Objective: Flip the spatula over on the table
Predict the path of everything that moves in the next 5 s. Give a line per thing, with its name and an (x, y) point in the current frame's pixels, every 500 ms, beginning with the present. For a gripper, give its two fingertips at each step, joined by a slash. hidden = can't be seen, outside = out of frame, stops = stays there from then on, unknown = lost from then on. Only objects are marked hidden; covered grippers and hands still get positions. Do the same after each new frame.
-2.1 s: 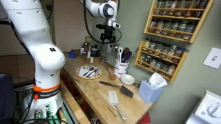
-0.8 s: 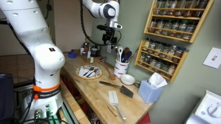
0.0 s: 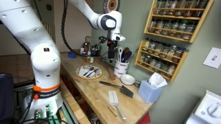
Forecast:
gripper: (111, 63)/(109, 59) (111, 64)/(112, 63) (110, 62)/(112, 65) (113, 62)/(114, 65) (113, 68)/(114, 71) (115, 75)/(115, 78) (118, 78)/(117, 81) (120, 82)/(119, 83) (121, 83)/(119, 84) (122, 86)/(120, 87) (125, 87)/(122, 89)

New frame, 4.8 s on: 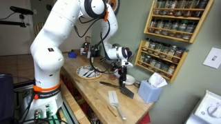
metal spatula with dark handle: (119, 89) (120, 90) (122, 93) (122, 94) (122, 94) (122, 94) (123, 94) (123, 92) (119, 88) (116, 83) (117, 79)
gripper: (124, 87)/(122, 88) (125, 89)/(122, 91) (125, 91)/(124, 92) (125, 91)/(125, 91) (126, 90)/(124, 92) (128, 93)/(125, 94) (125, 97)/(124, 98) (125, 97)/(125, 97) (124, 93)/(124, 93) (120, 88)/(120, 88) (119, 84)/(119, 84)

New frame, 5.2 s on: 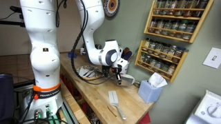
metal spatula with dark handle: (118, 77) (110, 81) (107, 81) (108, 82) (110, 83) (111, 84) (112, 86) (112, 86) (110, 85) (112, 86) (115, 87)
gripper: (120, 84)/(120, 84) (113, 86)/(113, 85) (110, 87)/(110, 87) (112, 86)/(112, 85) (116, 87)/(115, 85) (116, 92)/(114, 85) (116, 95)/(114, 88) (116, 95)/(115, 89) (115, 96)/(113, 90) (116, 86)/(114, 83) (117, 69)/(116, 67)

